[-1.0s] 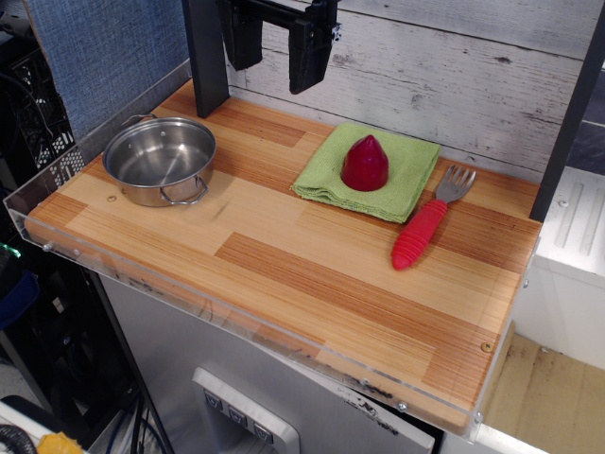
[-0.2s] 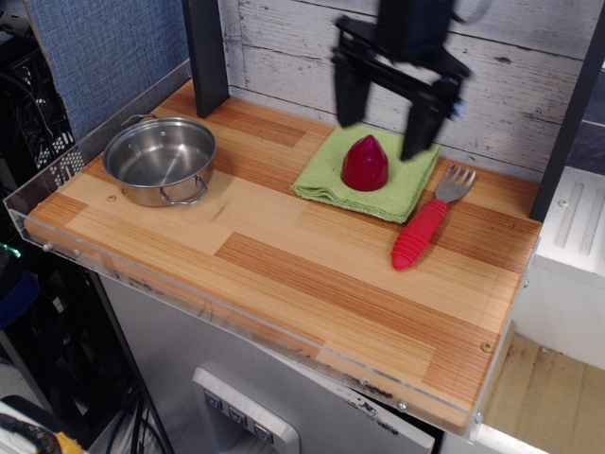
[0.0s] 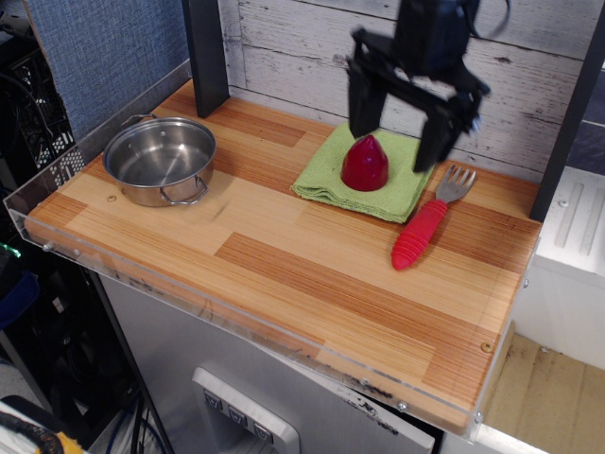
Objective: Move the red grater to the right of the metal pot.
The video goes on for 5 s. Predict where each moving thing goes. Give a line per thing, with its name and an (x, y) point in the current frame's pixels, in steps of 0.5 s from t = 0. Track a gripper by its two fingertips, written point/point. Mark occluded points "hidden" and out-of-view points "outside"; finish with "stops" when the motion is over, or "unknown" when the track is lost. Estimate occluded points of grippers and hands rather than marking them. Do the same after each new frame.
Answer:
fork with red handle: (431, 217) (433, 218) (443, 223) (459, 233) (460, 235) (382, 192) (275, 168) (207, 168) (201, 185) (211, 170) (221, 155)
black robot gripper: (362, 134)/(424, 169) (402, 201)/(464, 238) (390, 239)/(447, 274) (411, 247)/(447, 271) (415, 249)/(446, 270) (338, 208)/(372, 226) (230, 186)/(263, 203) (163, 186)/(196, 201) (161, 201)/(192, 216) (170, 187)/(202, 202) (180, 173)/(212, 189)

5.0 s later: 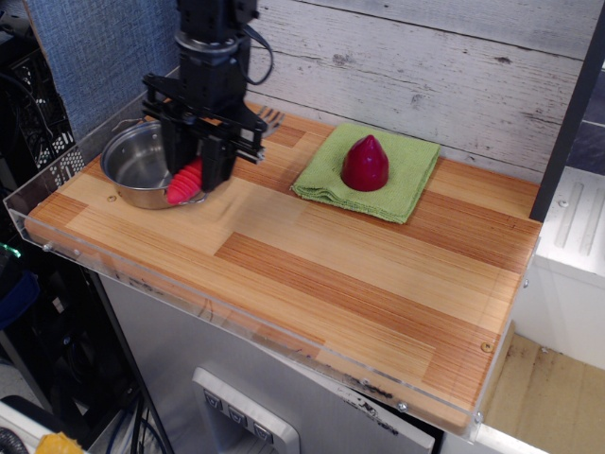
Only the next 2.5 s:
fork with red handle: (221, 155) (230, 196) (233, 209) (237, 217) stops
black robot gripper: (180, 173)/(212, 189) (190, 212)/(221, 227) (194, 223)/(226, 239) (190, 209)/(245, 237) (198, 151)/(258, 187) (229, 151)/(286, 178)

